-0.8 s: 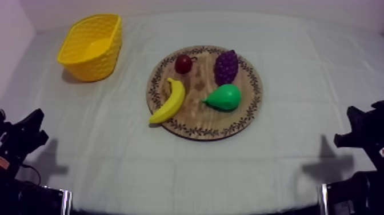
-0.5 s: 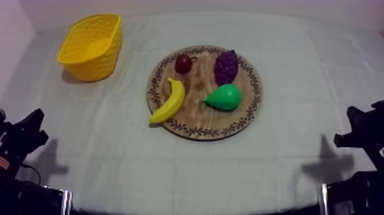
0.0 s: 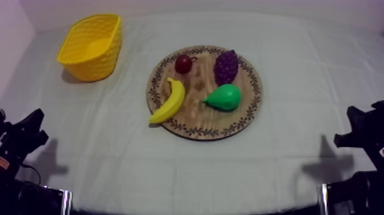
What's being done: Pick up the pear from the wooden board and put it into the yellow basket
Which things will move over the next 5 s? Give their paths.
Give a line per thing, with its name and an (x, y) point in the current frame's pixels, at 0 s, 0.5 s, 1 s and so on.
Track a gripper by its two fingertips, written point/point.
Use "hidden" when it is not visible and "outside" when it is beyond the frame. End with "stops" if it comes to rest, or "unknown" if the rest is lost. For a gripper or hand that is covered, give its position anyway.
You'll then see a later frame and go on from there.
green pear: (224, 97) (224, 97) (224, 97) (224, 97) (224, 97) (224, 97) (224, 97) (222, 95) (220, 93) (209, 77) (167, 40)
robot's left gripper: (42, 114)/(42, 114) (38, 111)/(38, 111) (26, 39)/(26, 39) outside (185, 72)/(187, 75) (177, 80)/(199, 112) (191, 82)/(213, 110) (212, 80)/(231, 105) (217, 81)/(234, 101) (209, 80)/(226, 97) (173, 29)/(194, 46)

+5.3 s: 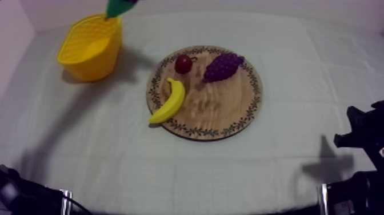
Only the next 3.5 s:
green pear: (121, 4) (83, 29) (90, 39) (97, 47) stops
robot's left gripper: (118, 0)/(140, 12) (79, 26)/(99, 33) (86, 38)/(105, 42) (93, 44)/(111, 48) (92, 33)/(104, 35) (71, 29)/(71, 29) (37, 94)/(38, 94) (37, 119)/(38, 119)

